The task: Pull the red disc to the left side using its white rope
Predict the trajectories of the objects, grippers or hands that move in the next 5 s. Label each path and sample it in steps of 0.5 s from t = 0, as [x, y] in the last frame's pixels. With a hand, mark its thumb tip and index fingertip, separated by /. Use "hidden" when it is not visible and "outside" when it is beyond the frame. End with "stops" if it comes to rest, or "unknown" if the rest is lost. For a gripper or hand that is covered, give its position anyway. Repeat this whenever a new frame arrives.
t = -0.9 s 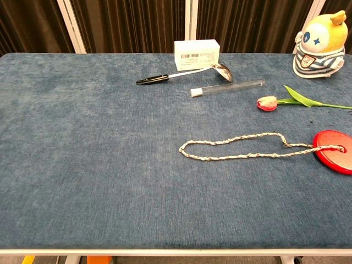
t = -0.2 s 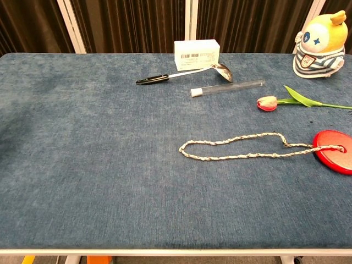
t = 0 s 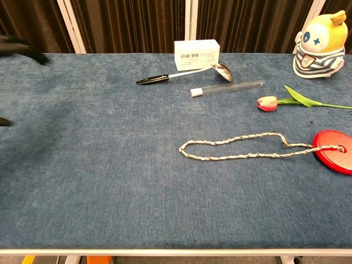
red disc: [342, 152] [342, 152] [342, 152] [342, 152] [337, 152] [319, 151] [314, 151] [281, 147] [149, 130] [52, 119] [52, 119]
white braided rope: [257, 147] [257, 147] [257, 147] [256, 147] [250, 148] [234, 151] [228, 143] [198, 127] [89, 113] [19, 105] [19, 112]
five-fingered robot hand: [11, 123]/[44, 64] [114, 152]/[155, 104] [152, 174]/[191, 137] [165, 166]/[193, 145] [160, 167]/[176, 153] [153, 163]/[149, 154] [153, 152]/[134, 139] [147, 133]/[123, 118] outside outside outside

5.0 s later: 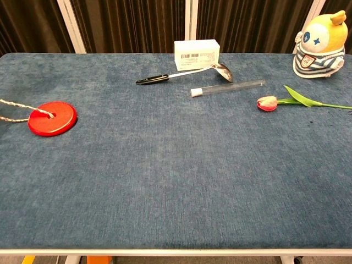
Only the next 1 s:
white braided rope: [19, 112] [15, 116] [26, 129]

